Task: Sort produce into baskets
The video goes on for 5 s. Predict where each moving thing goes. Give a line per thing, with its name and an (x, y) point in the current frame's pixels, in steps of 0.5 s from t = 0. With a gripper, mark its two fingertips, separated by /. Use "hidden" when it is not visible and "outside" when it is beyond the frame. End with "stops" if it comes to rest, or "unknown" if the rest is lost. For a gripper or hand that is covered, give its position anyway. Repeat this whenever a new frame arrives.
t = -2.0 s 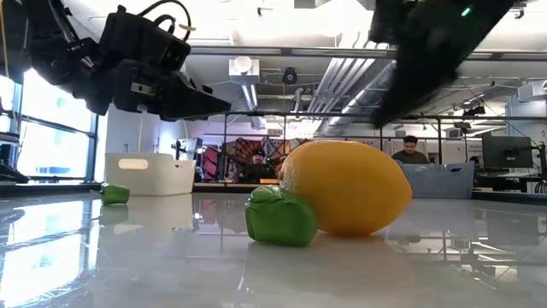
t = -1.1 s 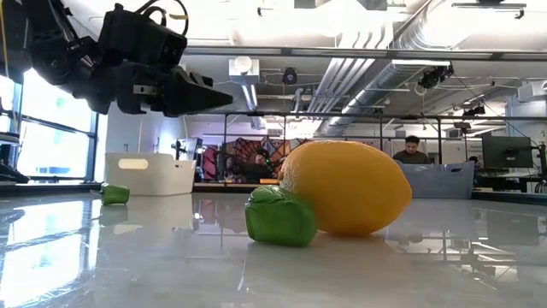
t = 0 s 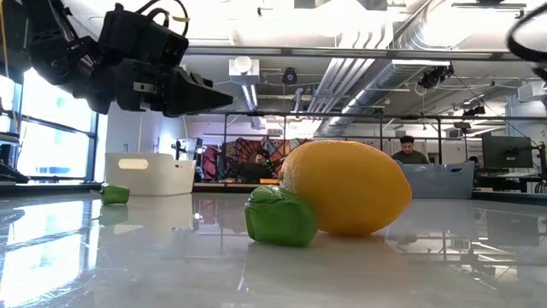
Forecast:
yellow toy produce: hidden (472, 114) (351, 100) (332, 70) (312, 40) (304, 28) (305, 35) (284, 61) (231, 101) (193, 140) (179, 157)
robot's left gripper: (230, 100)/(230, 100) (233, 109)/(233, 109) (238, 117)/(238, 116) (271, 68)/(271, 59) (295, 64)/(295, 49) (306, 49)/(307, 33) (307, 46)/(308, 36) (303, 70)/(304, 63) (247, 108)/(252, 107) (175, 152)/(182, 154) (160, 164)/(167, 167)
robot's right gripper: outside (448, 122)/(467, 125) (333, 98)/(346, 104) (296, 43)/(299, 56) (291, 15)/(291, 30) (291, 14)/(290, 28) (290, 16)/(291, 31) (298, 15)/(306, 28) (314, 32)/(324, 40) stops

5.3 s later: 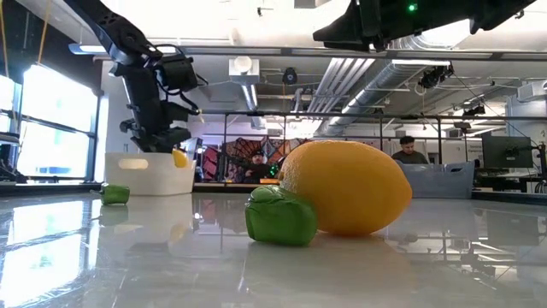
robot's left gripper: (158, 164)/(166, 168) (158, 159)/(167, 165) (186, 156)/(190, 159) (248, 121)/(249, 121) (243, 106)/(242, 104) (238, 103)/(236, 100) (238, 107)/(236, 105) stops
robot's right gripper: (314, 37)/(324, 44) (314, 38)/(324, 45) (316, 49)/(325, 53) (319, 79)/(328, 84) (299, 136)/(314, 138) (294, 180)/(308, 177) (301, 188)/(305, 187) (310, 156)/(310, 156) (311, 173)/(316, 172) (299, 182)/(310, 180) (304, 188)/(311, 187)

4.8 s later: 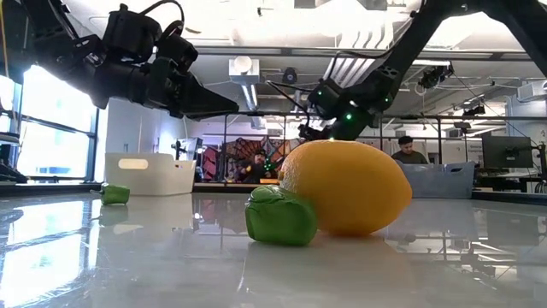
small red produce: hidden hidden hidden (364, 144) (408, 169) hidden hidden hidden hidden hidden hidden
robot's left gripper: (237, 109)/(236, 107) (237, 109)/(236, 107) (237, 110)/(235, 108) (237, 113)/(235, 111) (237, 113)/(235, 111) (237, 114)/(236, 112) (237, 114)/(236, 113) (234, 124)/(234, 123) (234, 124)/(234, 123) (202, 149)/(199, 148) (111, 173)/(107, 172)
robot's right gripper: (298, 185)/(307, 183) (311, 194)/(319, 193) (312, 184)/(314, 183) (365, 144)/(367, 143) (408, 168)/(412, 167) (416, 182)/(421, 181) (408, 183)/(420, 181) (400, 153)/(410, 152) (369, 126)/(374, 129) (365, 111)/(365, 118) (360, 101)/(360, 107)

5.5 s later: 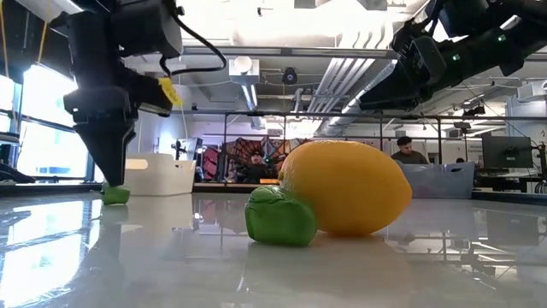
green pepper: (115, 194) (116, 190) (109, 166) hidden hidden hidden hidden hidden hidden hidden hidden
robot's left gripper: (118, 183)/(114, 183) (112, 193)/(108, 194) (101, 168)/(96, 166) outside outside outside outside (126, 83)/(125, 83) (244, 94)/(244, 94) (255, 112)/(255, 112) (207, 112)/(206, 112)
robot's right gripper: (360, 101)/(360, 107) (360, 102)/(360, 107) (360, 101)/(359, 106) (360, 101)/(359, 106) (360, 101)/(359, 106) (361, 103)/(360, 107) (369, 127)/(365, 129) (365, 119)/(359, 124) (393, 122)/(386, 133) (380, 121)/(366, 135) (362, 121)/(355, 131)

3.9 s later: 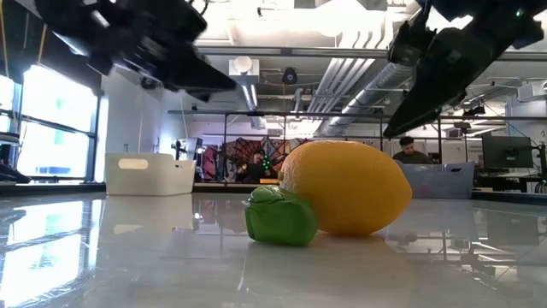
green pepper: (280, 216) (280, 216) (280, 216) (280, 216) (280, 216) (280, 216) (291, 215) (240, 79) hidden hidden hidden
robot's left gripper: (234, 86)/(234, 86) (262, 111)/(262, 111) (206, 110)/(206, 110) (232, 134)/(213, 133) (254, 217)/(236, 223) (262, 208)/(244, 214) (250, 209)/(249, 209) (210, 78)/(209, 78) outside outside outside
robot's right gripper: (391, 128)/(386, 137) (383, 122)/(370, 136) (365, 122)/(357, 132) (357, 123)/(351, 130) stops

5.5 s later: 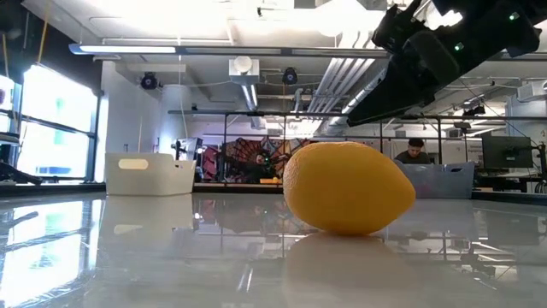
red pepper: hidden hidden hidden hidden (545, 203) (532, 204) (528, 204) (525, 202) (503, 201) (499, 201) (497, 201)
robot's left gripper: outside outside (204, 57)/(204, 57) (209, 92)/(209, 92) (210, 82)/(210, 82) (210, 83)/(210, 83) (218, 94)/(218, 94) (224, 106)/(224, 106) stops
robot's right gripper: (350, 119)/(348, 124) (399, 133)/(397, 134) outside/(544, 141) outside outside outside outside (532, 209)/outside (534, 199)/(542, 196) (508, 192)/(505, 185) (491, 192)/(469, 184)

